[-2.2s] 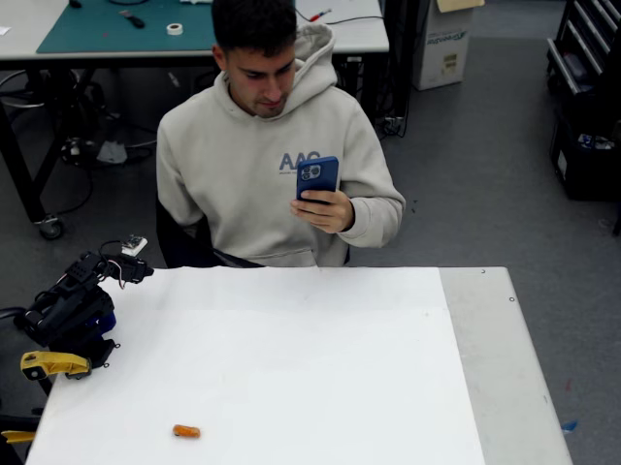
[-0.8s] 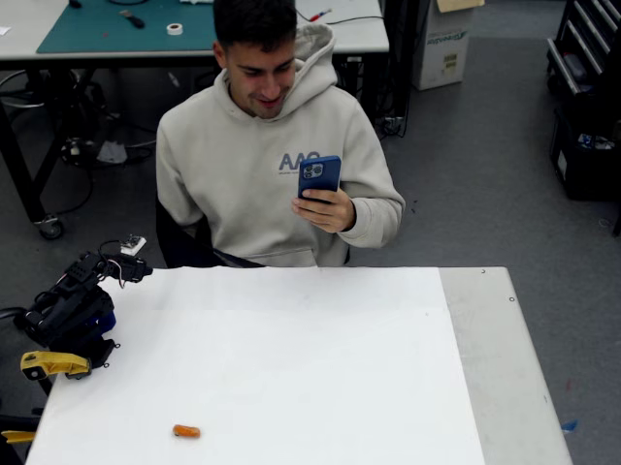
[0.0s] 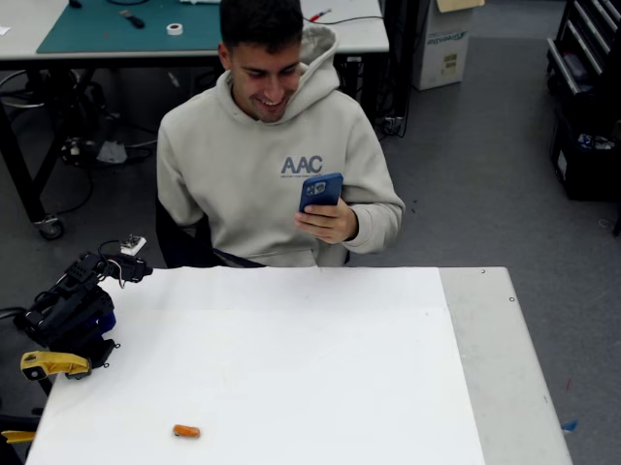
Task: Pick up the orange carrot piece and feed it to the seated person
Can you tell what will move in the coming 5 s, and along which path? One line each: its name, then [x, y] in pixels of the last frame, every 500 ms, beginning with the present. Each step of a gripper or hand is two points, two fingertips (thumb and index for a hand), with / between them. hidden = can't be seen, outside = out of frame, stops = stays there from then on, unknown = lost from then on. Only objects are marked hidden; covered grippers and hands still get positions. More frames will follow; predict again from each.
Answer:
blue smartphone: [320, 198] [358, 262] [444, 280] [473, 295] hidden hidden hidden hidden hidden hidden hidden
person's hand: [332, 198]/[305, 208] [357, 238]/[355, 268] [433, 269]/[460, 288] [447, 300]/[500, 306] outside outside outside outside outside outside outside
gripper: [153, 272]/[153, 272] [153, 272]/[153, 272] [153, 272]/[153, 272] [153, 272]/[153, 272] [154, 273]/[154, 273] [168, 271]/[168, 271] [197, 287]/[197, 287] [208, 333]/[208, 333] [195, 386]/[195, 386] [186, 423]/[186, 423] [180, 436]/[180, 436]

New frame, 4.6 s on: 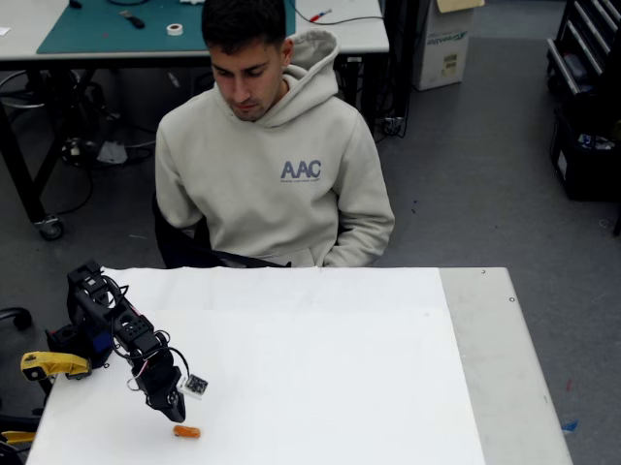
orange carrot piece: [186, 431] [186, 431] [186, 431] [186, 431] [187, 432] [187, 433] [190, 432] [195, 429] [200, 425] [228, 341] [255, 256]
gripper: [183, 429]/[183, 429] [180, 436]/[179, 436] [182, 436]/[170, 436] [190, 431]/[176, 432] [185, 434]/[172, 434] [182, 443]/[168, 443] [186, 448]/[178, 449] [181, 448]/[175, 448] [201, 435]/[196, 436] [259, 353]/[255, 358] [272, 228]/[272, 234]

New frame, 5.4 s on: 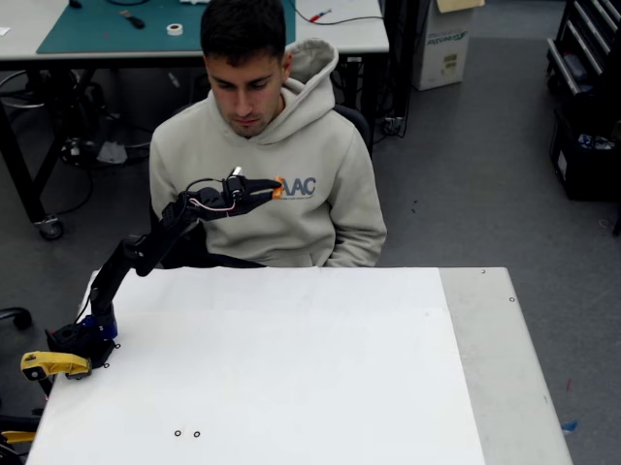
orange carrot piece: [278, 188] [260, 160] [253, 152] [253, 152] [253, 149] [253, 146] [253, 143] stops
gripper: [273, 184]/[274, 188] [254, 155]/[257, 158] [250, 150]/[253, 154] [247, 147]/[249, 150] [248, 148]/[253, 154] [264, 166]/[269, 177] [267, 174]/[267, 175] [268, 177]/[268, 177] [261, 180]/[261, 180] [223, 186]/[223, 186] [188, 219]/[188, 219]

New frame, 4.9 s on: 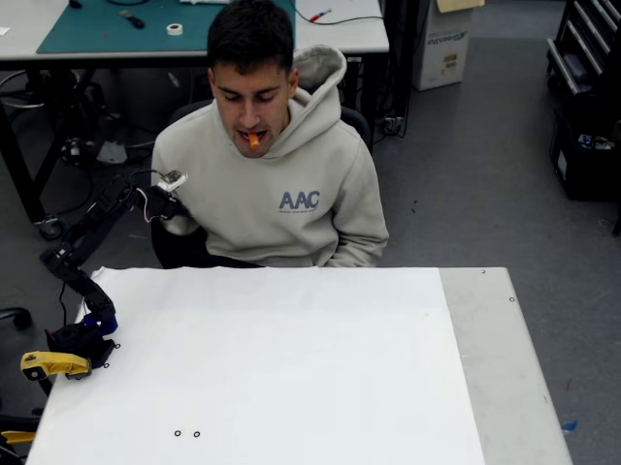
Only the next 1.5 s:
gripper: [194, 210]/[194, 210] [160, 236]/[160, 236] [159, 258]/[159, 258] [157, 275]/[157, 275]

